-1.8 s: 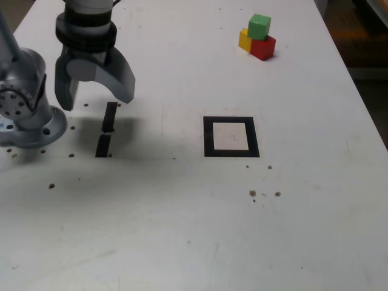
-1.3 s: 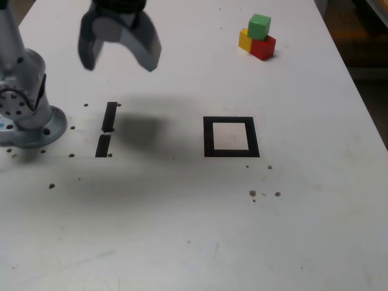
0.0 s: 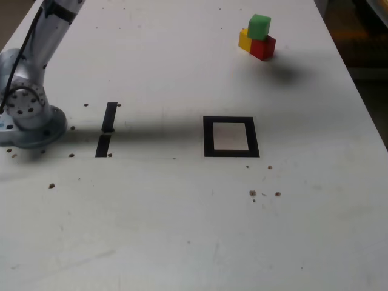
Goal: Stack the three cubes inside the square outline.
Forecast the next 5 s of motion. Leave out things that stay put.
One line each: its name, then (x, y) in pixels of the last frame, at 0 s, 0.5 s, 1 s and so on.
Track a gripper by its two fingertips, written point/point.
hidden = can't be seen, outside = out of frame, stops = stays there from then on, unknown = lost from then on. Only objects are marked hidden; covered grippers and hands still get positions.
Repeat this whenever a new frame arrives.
green cube: (259, 27) (259, 27) (259, 28) (255, 28) (239, 18) (211, 33) (194, 52) (192, 67) stops
robot gripper: outside outside (234, 31)/(276, 36) (237, 33)/(270, 39) (222, 26)/(254, 31) (197, 44)/(229, 43) (182, 64)/(213, 61) (181, 73)/(217, 68) (214, 62)/(254, 50) (246, 52)/(289, 31) (254, 55)/(293, 32)

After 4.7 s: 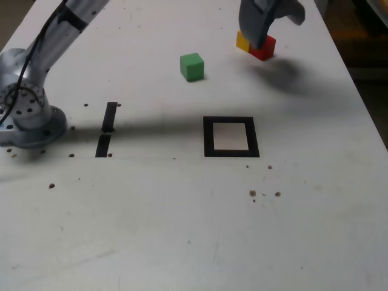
red cube: (263, 47) (263, 47) (263, 47) (261, 46) (276, 39) (277, 54) (251, 98) (233, 112) (227, 121) (229, 128) (230, 129)
robot gripper: (258, 49)/(299, 24) (251, 59)/(288, 38) (251, 64)/(284, 44) (254, 60)/(279, 45) (266, 51)/(295, 39) (261, 66)/(299, 57) (232, 110)/(274, 104) (215, 124)/(256, 120) (210, 133)/(249, 129) (211, 138)/(253, 131) (217, 110)/(262, 97)

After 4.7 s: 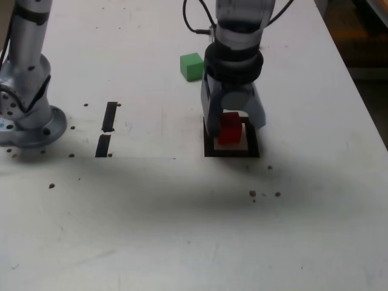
yellow cube: hidden hidden (249, 39) (249, 39) (248, 39) (249, 36) (253, 30) (241, 56) (231, 94) (230, 104) (232, 108)
robot gripper: (213, 136)/(259, 127) (220, 92)/(263, 77) (226, 48)/(267, 28) (235, 45)/(271, 24) (238, 48)/(267, 33) (242, 45)/(265, 35) (242, 38)/(271, 30) (222, 63)/(263, 61) (213, 102)/(252, 101) (212, 112)/(251, 110) (215, 117)/(253, 114)

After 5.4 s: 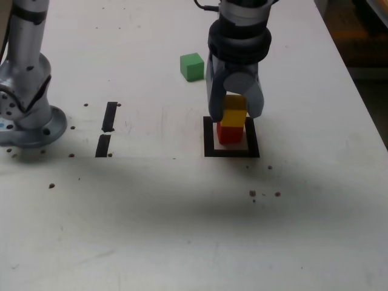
green cube: (192, 67) (192, 67) (192, 67) (193, 67) (193, 67) (193, 58) (198, 33) (219, 66) (230, 88) (233, 94) (233, 95)
robot gripper: (216, 121)/(255, 116) (197, 95)/(240, 85) (178, 68)/(226, 54) (171, 59)/(218, 44) (182, 76)/(219, 67) (180, 68)/(213, 61) (181, 44)/(220, 40) (199, 77)/(242, 74) (209, 99)/(252, 98) (213, 105)/(255, 104) (213, 106)/(256, 105)

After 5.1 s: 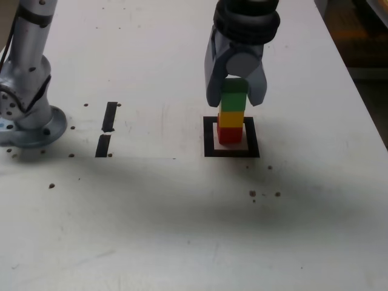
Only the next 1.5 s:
robot gripper: (213, 106)/(256, 105) (196, 87)/(254, 76) (152, 69)/(218, 51) (124, 89)/(185, 75)

